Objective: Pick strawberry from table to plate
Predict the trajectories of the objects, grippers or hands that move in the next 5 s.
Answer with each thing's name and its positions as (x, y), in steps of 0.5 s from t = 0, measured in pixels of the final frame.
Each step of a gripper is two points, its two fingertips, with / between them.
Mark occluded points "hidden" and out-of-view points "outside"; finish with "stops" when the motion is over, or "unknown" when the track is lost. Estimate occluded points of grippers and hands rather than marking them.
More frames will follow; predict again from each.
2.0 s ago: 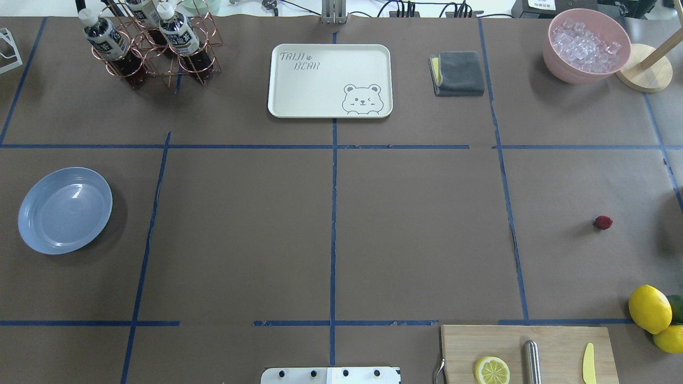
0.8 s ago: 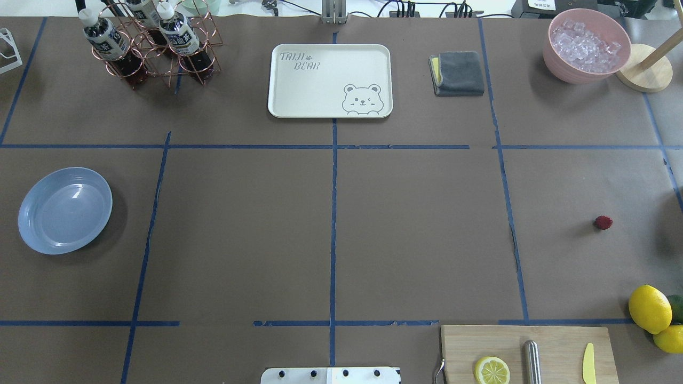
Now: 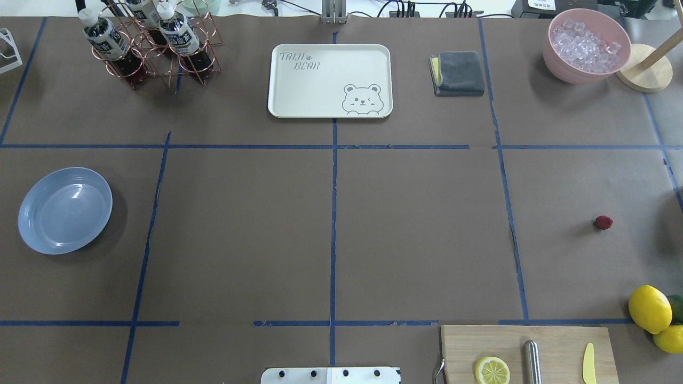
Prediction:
blue plate: (65, 210) (65, 210) (65, 210) (65, 210) (65, 210) (65, 210) (66, 210) (77, 203) (88, 196) (140, 189) (232, 182)
robot's left gripper: outside outside/(17, 181) (5, 179)/(32, 188) (14, 187)/(37, 195) (23, 193)/(43, 200) (29, 194)/(45, 200) (31, 193)/(47, 199) (34, 195)/(46, 200) (47, 192)/(49, 192) (85, 168)/(86, 168) (201, 183)/(203, 183)

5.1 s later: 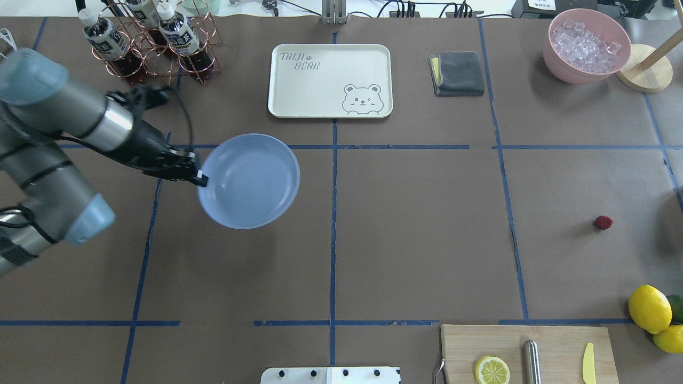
blue plate: (249, 180) (336, 211) (334, 215) stops
robot's left gripper: (227, 192)/(228, 191) (293, 215)/(295, 215) (291, 219)/(293, 219) (290, 220)/(291, 219) (276, 216)/(298, 214) (275, 193)/(303, 189) (274, 189)/(303, 185) stops
robot's right gripper: outside outside outside (682, 161)/outside (669, 164)/outside (640, 160)/(668, 154) (586, 184)/(618, 180) (584, 208)/(616, 202) (584, 218)/(617, 211) (585, 220)/(608, 215) (587, 218)/(598, 216)

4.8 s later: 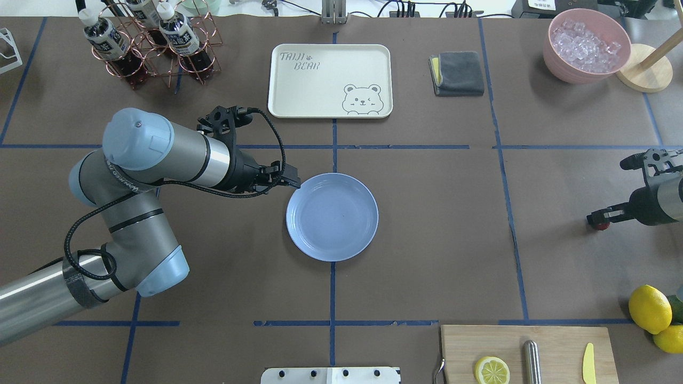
red strawberry: (601, 223) (599, 221) (528, 214) (446, 205) (364, 197) (340, 201) (333, 209) (330, 213) (330, 213) (330, 213) hidden
robot's left gripper: (269, 189)/(299, 184) (268, 190)/(298, 185) (258, 185)/(287, 180) (231, 165)/(260, 162) (152, 151)/(180, 154) (106, 141)/(135, 144) stops
robot's right gripper: (586, 219)/(601, 216) (581, 214)/(593, 212) (525, 185)/(537, 186) (413, 176)/(425, 180) (334, 188)/(347, 194) (322, 206)/(334, 211) (322, 207)/(335, 212) (326, 205)/(339, 209) (326, 205)/(339, 209) (325, 204)/(340, 210) (318, 201)/(346, 212)

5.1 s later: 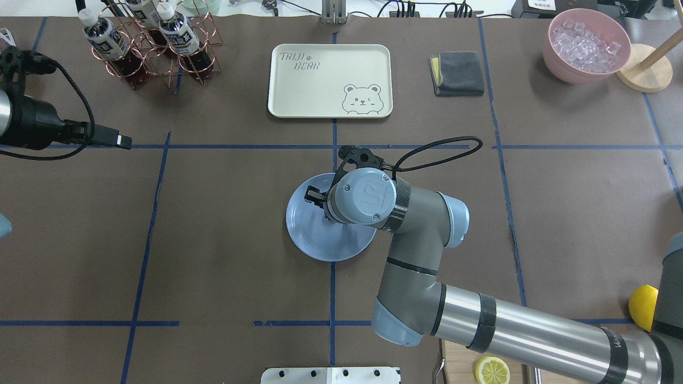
robot's left gripper: (102, 141)/(130, 144) (84, 148)/(112, 153) outside/(19, 153) outside outside outside outside outside stops
robot's right gripper: (317, 199)/(347, 210) (348, 183)/(387, 196) (474, 169)/(513, 174) (618, 150)/(658, 144) outside outside outside outside outside stops

